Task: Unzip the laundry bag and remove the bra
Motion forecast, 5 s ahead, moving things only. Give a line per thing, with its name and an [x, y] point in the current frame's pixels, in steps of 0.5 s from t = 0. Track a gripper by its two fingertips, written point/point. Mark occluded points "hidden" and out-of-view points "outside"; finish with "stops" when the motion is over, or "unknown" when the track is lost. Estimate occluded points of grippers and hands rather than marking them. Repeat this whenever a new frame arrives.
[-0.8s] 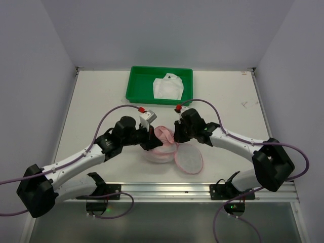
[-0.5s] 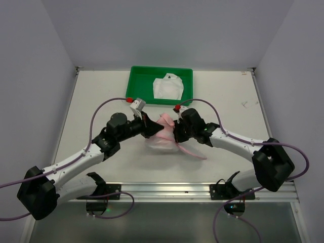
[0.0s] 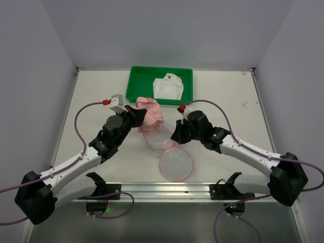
pink bra: [150, 114] [140, 71] [147, 59] [151, 83] [146, 84] stops
white mesh laundry bag with pink trim: [169, 151] [168, 146] [168, 146] [167, 148] [167, 148] [165, 146] [165, 145] [162, 147] [168, 143] stops
robot's left gripper: [145, 109]/[145, 109] [135, 66]/[135, 66] [145, 54]/[146, 54] [149, 81]/[149, 81] [136, 80]/[148, 79] [140, 91]/[153, 92] [147, 123]/[155, 124] [141, 139]/[146, 139] [141, 148]/[151, 146] [144, 125]/[156, 124] [150, 137]/[157, 137]
robot's right gripper: [172, 138]/[172, 138] [173, 140]/[173, 140] [173, 141]/[173, 141] [174, 142]/[174, 142] [173, 143]/[173, 143] [167, 137]/[170, 136] [166, 143]/[178, 138] [165, 162]/[176, 161] [166, 124]/[178, 123] [189, 142]/[201, 144] [194, 144]/[205, 148]

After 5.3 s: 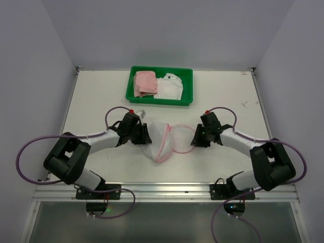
white mesh laundry bag with pink trim: [167, 141] [164, 139] [160, 141] [158, 144] [158, 144] [160, 145] [165, 147] [166, 146] stops
robot's left gripper: [147, 142]/[151, 142] [145, 140]/[148, 140] [151, 136]/[153, 136] [150, 139]/[152, 139] [133, 131]/[146, 128] [131, 134]/[139, 132] [147, 138]/[149, 137] [148, 136]/[149, 136] [132, 119]/[145, 115] [91, 104]/[110, 97] [58, 110]/[81, 102]
robot's right gripper: [192, 144]/[195, 145] [191, 125]/[191, 125] [166, 134]/[166, 134] [150, 149]/[152, 147] [148, 144]/[155, 137] [148, 146]/[156, 140] [147, 151]/[155, 146] [148, 157]/[154, 151] [164, 120]/[178, 114] [232, 96]/[252, 102] [257, 116]/[279, 120]

